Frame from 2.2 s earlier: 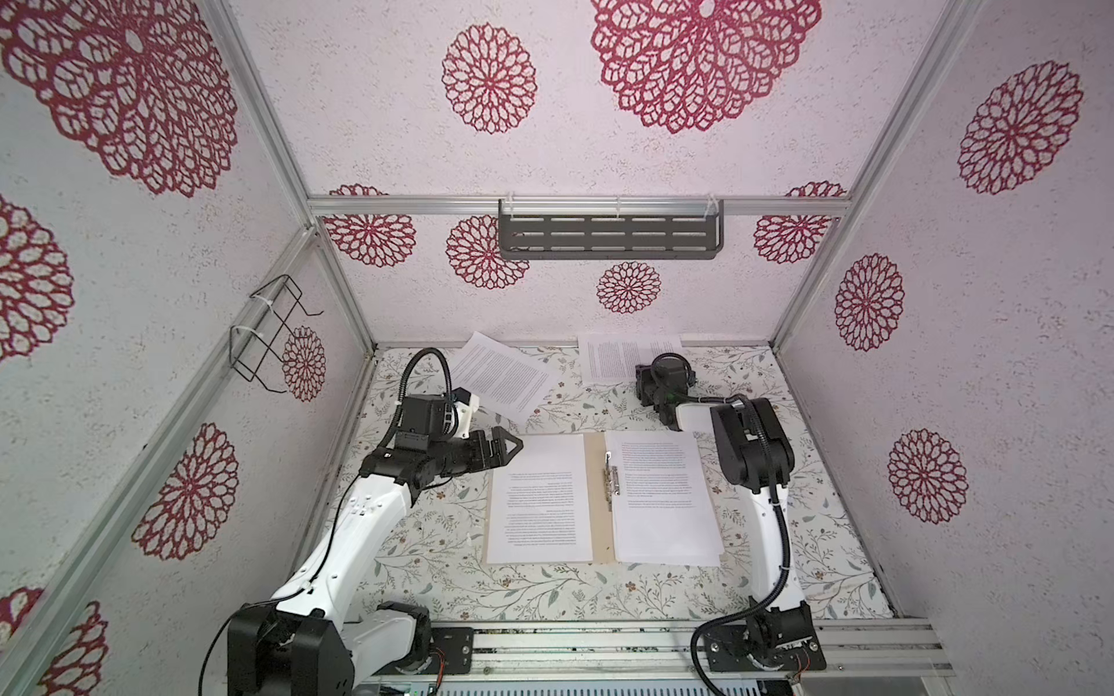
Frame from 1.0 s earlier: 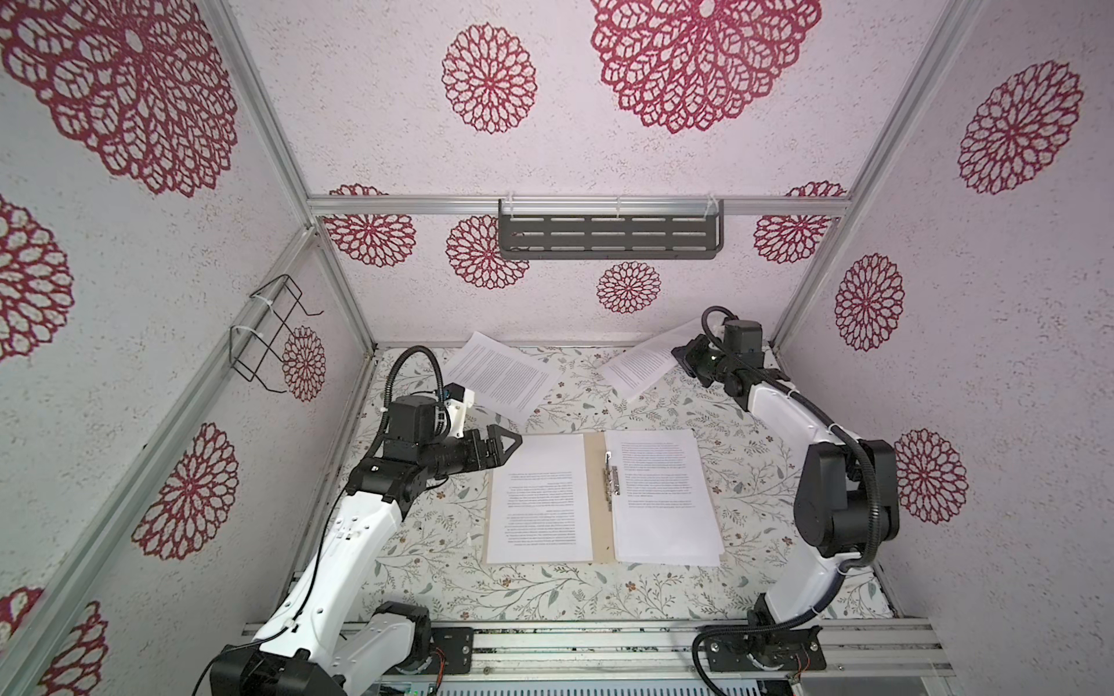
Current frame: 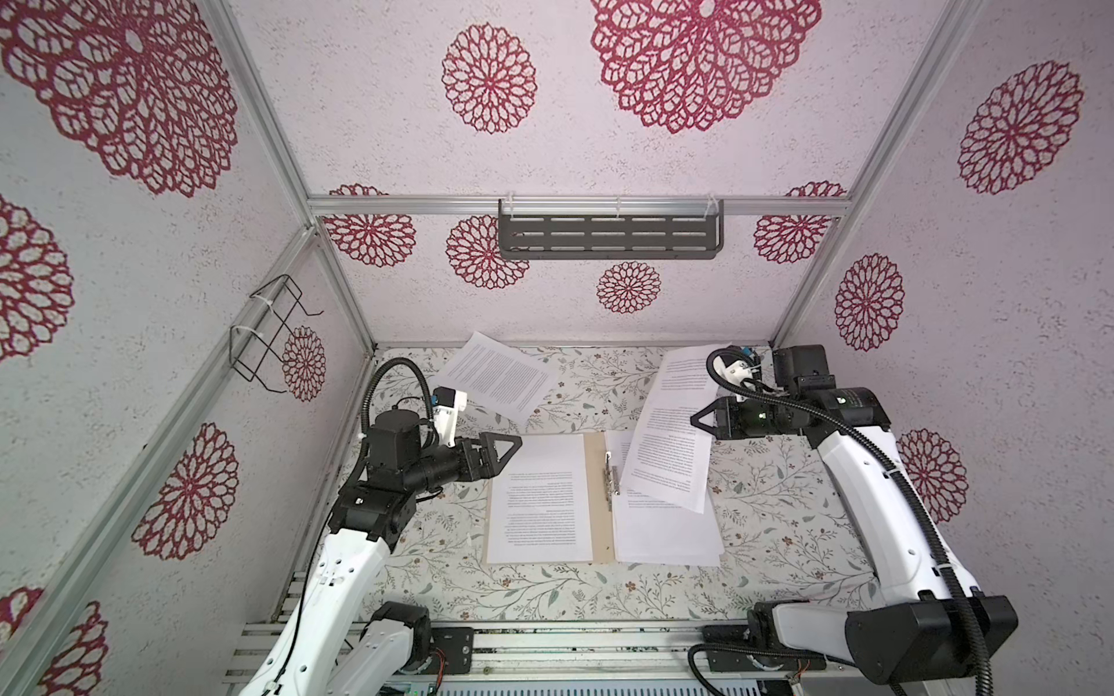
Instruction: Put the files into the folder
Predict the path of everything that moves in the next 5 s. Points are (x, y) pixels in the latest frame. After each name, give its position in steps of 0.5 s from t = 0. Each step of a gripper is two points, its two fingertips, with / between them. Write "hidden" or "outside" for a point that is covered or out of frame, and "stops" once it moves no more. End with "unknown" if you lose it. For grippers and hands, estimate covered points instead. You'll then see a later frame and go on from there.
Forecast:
printed paper sheet: (675, 426) (676, 460) (683, 481) (678, 487) (674, 490) (670, 492) stops
right gripper: (689, 423)/(689, 418) (696, 454)/(695, 448) (702, 470)/(699, 465) (697, 474)/(694, 469) (691, 477)/(688, 472) (686, 480)/(683, 475) (684, 482)/(680, 477) (682, 482)/(679, 478) (681, 484)/(678, 478) (672, 486)/(671, 467) (680, 478)/(677, 448)

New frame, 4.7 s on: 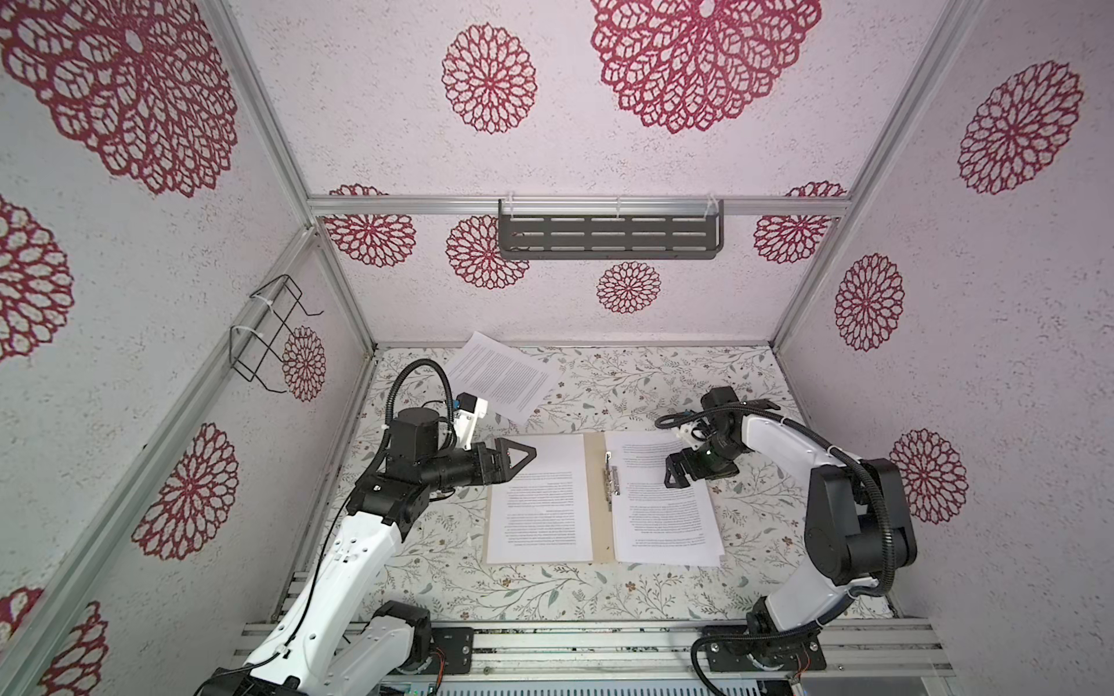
printed paper sheet: (496, 378) (496, 378) (496, 378) (496, 378) (498, 379) (515, 379) (530, 381) (540, 385) (551, 389) (559, 392) (564, 392)
left gripper: (538, 454)/(534, 449) (534, 454)/(531, 449) (520, 445)/(513, 438) (517, 388)/(505, 365) (513, 372)/(505, 351) (539, 378)/(528, 356) (553, 382)/(541, 359) stops
right gripper: (667, 487)/(668, 459) (689, 472)/(682, 440) (694, 449)/(689, 423) (686, 472)/(675, 447) (674, 477)/(661, 456) (656, 439)/(644, 421) (642, 414)/(630, 398) (632, 409)/(621, 394) (622, 403)/(613, 389) (615, 402)/(605, 385) (611, 405)/(597, 381)

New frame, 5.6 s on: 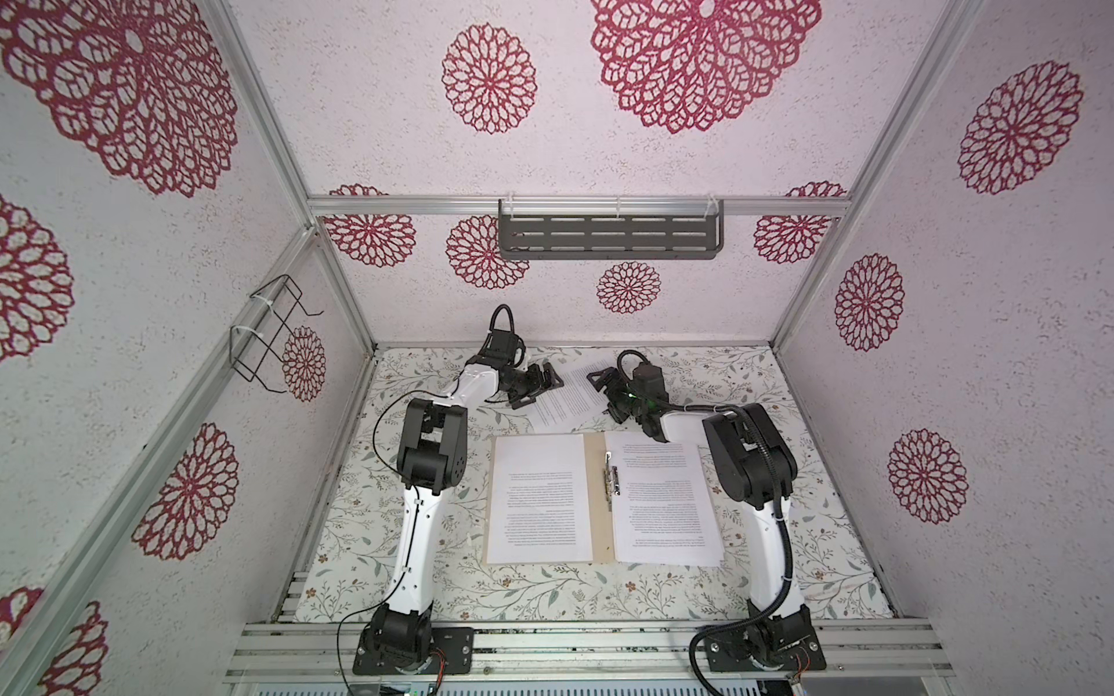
printed paper sheet: (571, 393) (575, 393) (578, 388) (584, 360) (614, 374) (637, 433) (682, 489) (674, 486) (666, 494) stops
left gripper: (564, 385)/(548, 362) (564, 383)/(547, 361) (561, 383)/(544, 360) (538, 351)/(519, 334) (512, 400)/(505, 395) (520, 430)/(515, 425) (522, 432)/(517, 426) stops
right gripper: (607, 409)/(588, 376) (597, 412)/(586, 386) (592, 407)/(588, 394) (594, 369)/(592, 362) (620, 369)/(618, 364) (660, 426)/(660, 421) (696, 477)/(691, 471) (689, 472)/(684, 467) (682, 481)/(677, 476) stops

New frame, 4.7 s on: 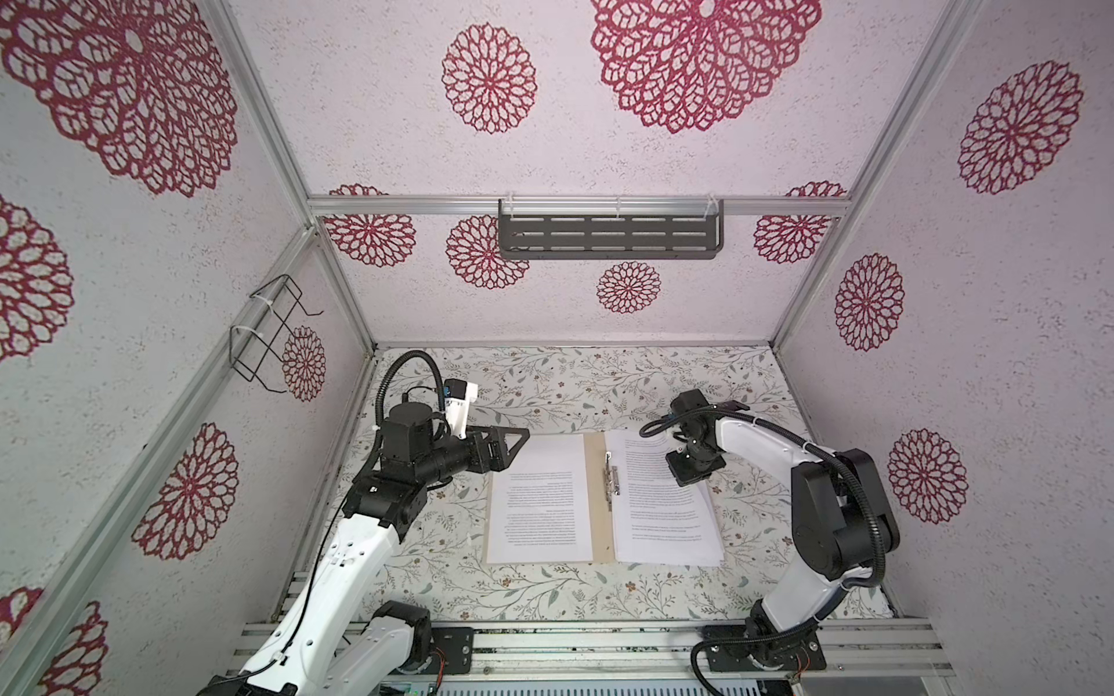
left gripper: (531, 433)/(526, 428) (531, 433)/(526, 428) (531, 433)/(526, 428) (531, 433)/(526, 428) (531, 433)/(526, 428) (531, 433)/(526, 428) (531, 439)/(524, 432) (541, 470)/(513, 454) (541, 482)/(513, 464) (540, 481)/(512, 463) (524, 476)/(501, 456)
right gripper: (682, 485)/(677, 480) (684, 485)/(679, 480) (682, 485)/(676, 480) (680, 485)/(675, 480) (679, 486)/(673, 480) (682, 484)/(674, 471) (679, 469)/(671, 440) (630, 456)/(614, 438) (607, 464)/(589, 451) (611, 481)/(591, 464) (628, 490)/(612, 471)

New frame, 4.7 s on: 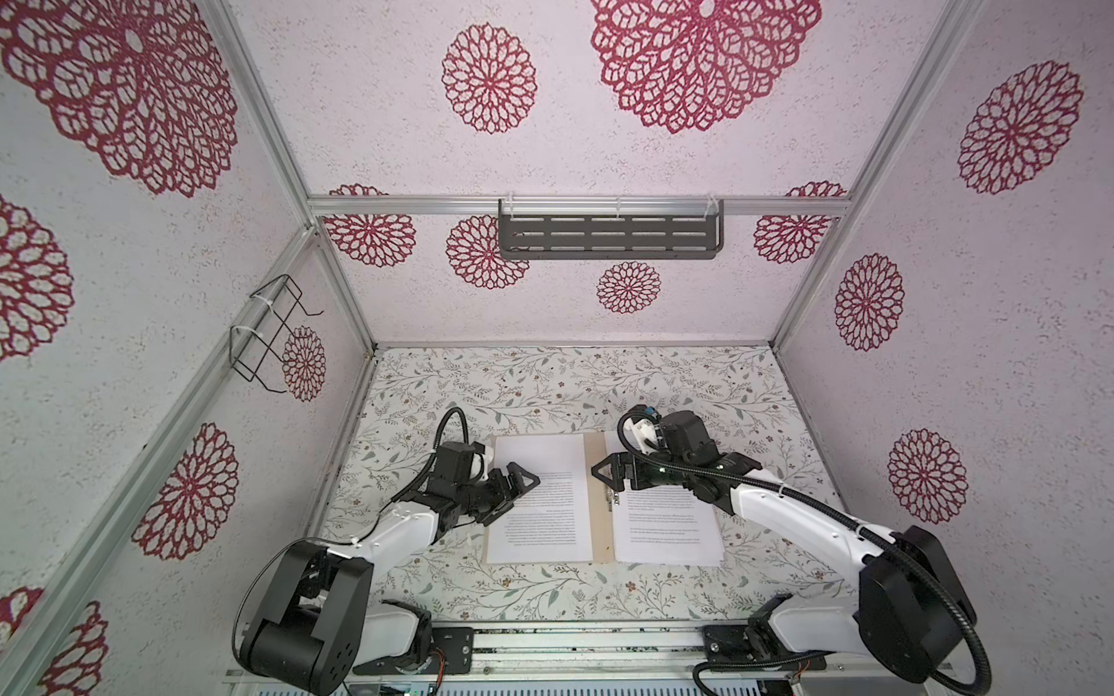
printed paper sheet: (663, 496) (663, 496) (672, 494) (699, 484) stops
open tan folder: (602, 498) (602, 498) (611, 495) (639, 490) stops
left gripper: (540, 480)/(512, 463) (516, 491)/(496, 469) (526, 501)/(508, 480) (563, 505)/(546, 483) (571, 494)/(556, 472) (582, 494)/(566, 472) (592, 497)/(574, 474) stops
right gripper: (613, 489)/(592, 470) (641, 494)/(627, 474) (655, 496)/(643, 478) (662, 484)/(650, 470) (669, 482)/(660, 470) (666, 482)/(659, 471) (663, 482)/(656, 472) (663, 485)/(656, 475) (663, 488)/(656, 477) (664, 492)/(657, 483) (667, 497)/(661, 490)

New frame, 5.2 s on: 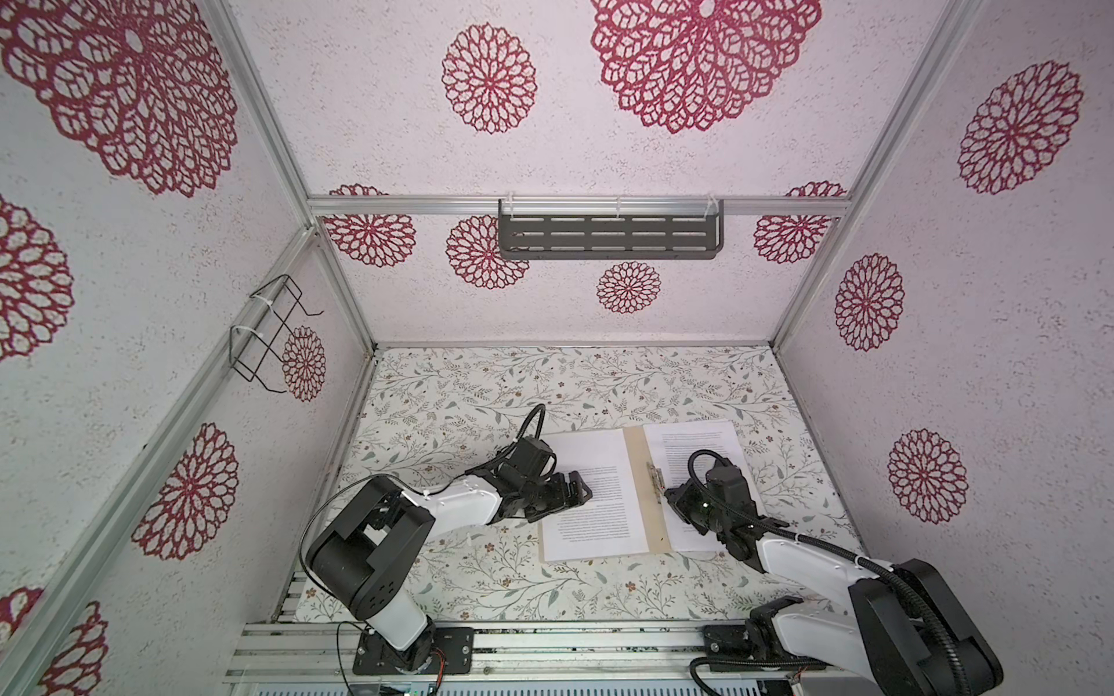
open tan folder: (648, 489) (649, 486) (649, 482) (648, 481) (646, 487) (645, 486) (642, 482) (639, 479) (634, 481) stops
left gripper: (594, 492)/(576, 472) (590, 489)/(572, 469) (587, 485)/(569, 466) (582, 485)/(565, 464) (564, 484)/(544, 461) (543, 478)/(518, 459) (539, 487)/(515, 466) (530, 490)/(507, 470) (527, 498)/(504, 478) (533, 487)/(506, 469) (541, 477)/(508, 461)
right gripper: (668, 499)/(663, 492) (667, 500)/(662, 493) (665, 499)/(660, 492) (663, 500)/(658, 491) (658, 504)/(655, 494) (647, 494)/(643, 484) (639, 488)/(635, 479) (634, 485)/(631, 476) (638, 481)/(634, 471) stops

